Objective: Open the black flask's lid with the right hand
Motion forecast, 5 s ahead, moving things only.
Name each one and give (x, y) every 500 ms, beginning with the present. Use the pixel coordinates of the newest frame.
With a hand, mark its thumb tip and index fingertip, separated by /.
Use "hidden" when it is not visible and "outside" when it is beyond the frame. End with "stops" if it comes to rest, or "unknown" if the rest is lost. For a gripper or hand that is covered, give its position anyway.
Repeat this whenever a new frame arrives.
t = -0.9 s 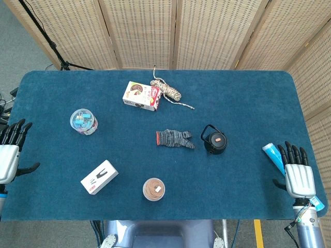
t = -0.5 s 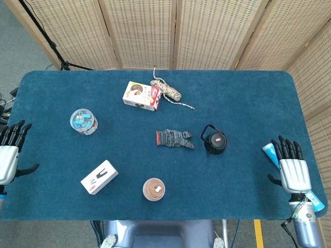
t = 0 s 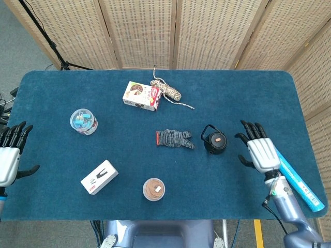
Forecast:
black flask lid: (218, 140) (218, 140) (218, 140) (218, 140) (218, 140) (218, 140) (218, 140) (219, 139) (223, 138) (236, 147) (241, 162)
right robot hand: (239, 156)/(235, 136) (223, 147)/(220, 132) (213, 143)/(211, 131) (216, 143)/(214, 133) (218, 143)/(216, 135) (219, 142)/(217, 136) (219, 142)/(217, 136) (220, 142)/(218, 135) (224, 140)/(221, 133) (237, 149)/(234, 142) (242, 163)/(239, 153)

